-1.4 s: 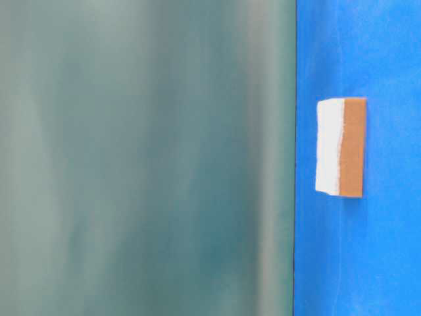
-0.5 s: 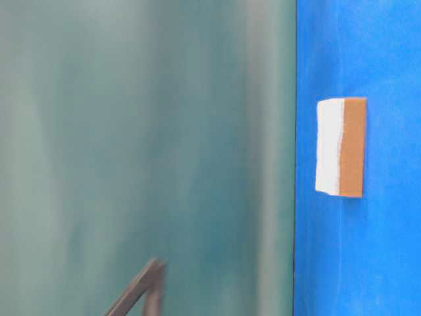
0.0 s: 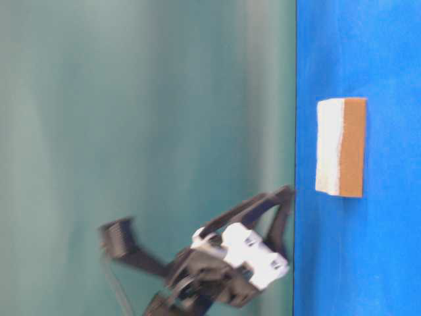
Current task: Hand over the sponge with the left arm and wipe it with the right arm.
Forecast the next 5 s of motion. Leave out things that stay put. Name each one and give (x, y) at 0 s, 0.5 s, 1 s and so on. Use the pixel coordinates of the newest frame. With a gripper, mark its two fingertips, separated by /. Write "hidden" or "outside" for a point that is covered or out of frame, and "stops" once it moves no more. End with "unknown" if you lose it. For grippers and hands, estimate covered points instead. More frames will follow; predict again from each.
orange and white sponge: (341, 147) (335, 154) (330, 161) (310, 168) (241, 176) (225, 174) (225, 174) (225, 174) (231, 177) (237, 180) (238, 168)
left gripper: (293, 189)/(268, 194) (304, 188)/(285, 191) (315, 187)/(302, 189) (309, 189)/(301, 189) (244, 200)/(238, 199) (230, 205)/(224, 201) (230, 205)/(224, 201) (230, 205)/(224, 201) (232, 206)/(226, 202) (234, 207)/(227, 203) (234, 245)/(217, 229)
right gripper: outside outside outside outside outside outside (124, 76)/(117, 80) (212, 168)/(201, 166) (226, 171)/(216, 170) (238, 174)/(230, 172) (240, 161)/(233, 159)

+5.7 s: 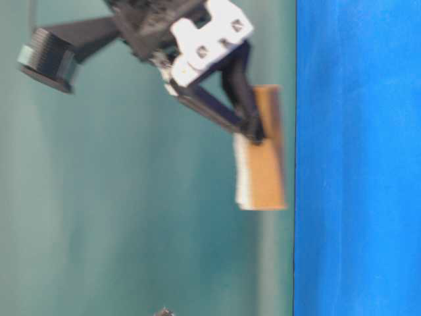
orange and white sponge: (259, 148) (286, 141) (312, 134) (338, 127) (366, 135) (403, 144) (407, 144) (413, 146) (420, 147) (408, 145) (391, 141)
right gripper: (261, 142)/(254, 140) (287, 135)/(280, 134) (314, 129)/(307, 128) (340, 123)/(333, 122) (379, 130)/(370, 127) (419, 136)/(408, 132) (417, 136)/(408, 133) (419, 137)/(414, 133) (420, 137)/(420, 133) (407, 136)/(404, 132) (390, 134)/(384, 131)

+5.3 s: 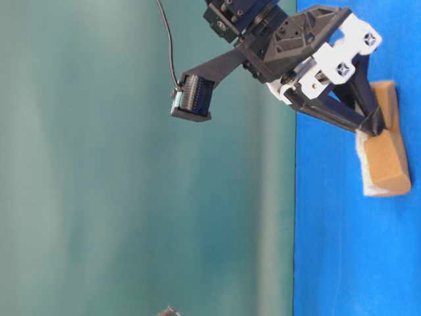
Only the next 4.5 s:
orange and white sponge: (381, 139) (383, 137) (386, 135) stops
right gripper: (380, 134)/(372, 131) (354, 131)/(340, 130) (328, 128)/(308, 129) (289, 121)/(266, 124) (211, 98)/(198, 105) (204, 85)/(192, 95) (163, 20)/(157, 38) outside outside outside

